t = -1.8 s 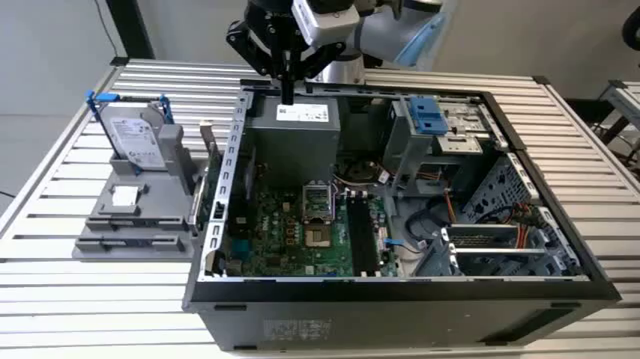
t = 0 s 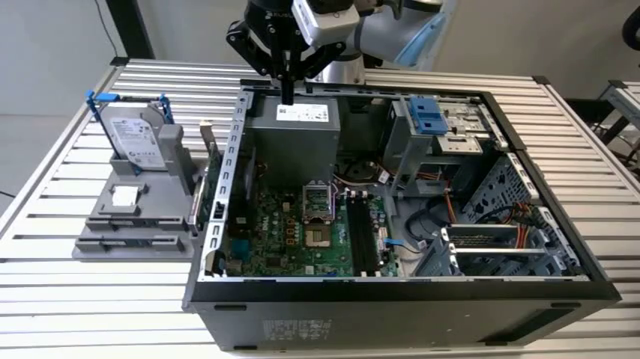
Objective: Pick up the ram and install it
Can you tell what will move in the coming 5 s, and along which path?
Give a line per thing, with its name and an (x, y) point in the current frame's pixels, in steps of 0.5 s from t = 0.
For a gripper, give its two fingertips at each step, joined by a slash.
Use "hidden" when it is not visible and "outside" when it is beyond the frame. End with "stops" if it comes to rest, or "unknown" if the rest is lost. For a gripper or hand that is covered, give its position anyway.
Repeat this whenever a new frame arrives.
gripper: (289, 101)/(289, 101) (289, 101)/(289, 101) (288, 101)/(288, 101) (287, 101)/(287, 101) (282, 101)/(282, 101) (272, 100)/(272, 100) (263, 100)/(263, 100) (253, 100)/(253, 100) (242, 99)/(242, 99) (232, 99)/(232, 99) (221, 99)/(221, 99)

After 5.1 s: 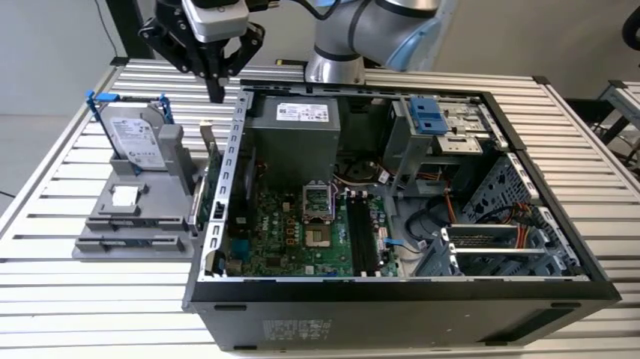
gripper: (219, 99)/(219, 99) (209, 98)/(209, 98) (198, 98)/(198, 98) (187, 98)/(187, 98) (176, 97)/(176, 97) (166, 97)/(166, 97) (155, 97)/(155, 97) (145, 96)/(145, 96) (134, 96)/(134, 96) (123, 96)/(123, 96) (112, 95)/(112, 95)

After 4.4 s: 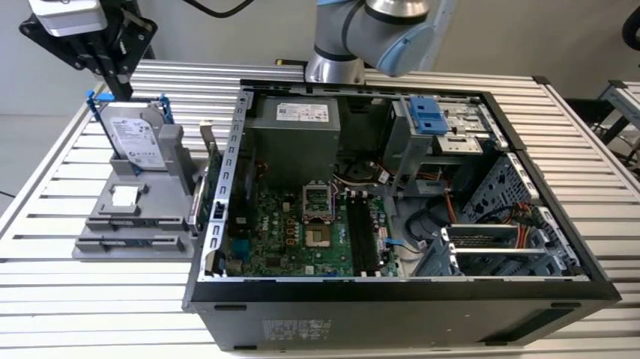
gripper: (125, 96)/(125, 96) (114, 95)/(114, 95) (105, 95)/(105, 95) (100, 95)/(100, 95) (98, 95)/(98, 95) (97, 96)/(97, 96) (94, 101)/(94, 101) (90, 108)/(90, 108) (84, 116)/(84, 116) (79, 125)/(79, 125) (76, 129)/(76, 129)

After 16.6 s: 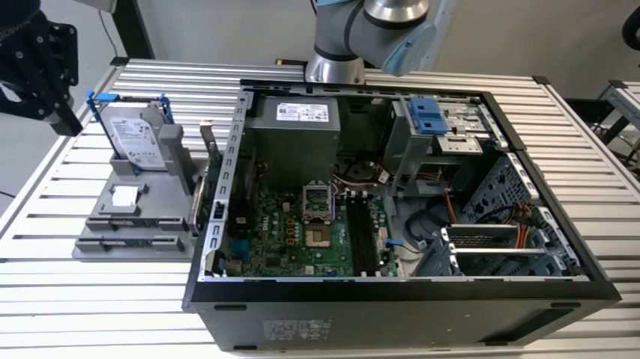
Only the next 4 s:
gripper: (71, 131)/(71, 131) (70, 131)/(70, 131) (70, 131)/(70, 131) (69, 131)/(69, 131) (69, 131)/(69, 131) (74, 105)/(54, 146) (76, 96)/(48, 151) stops

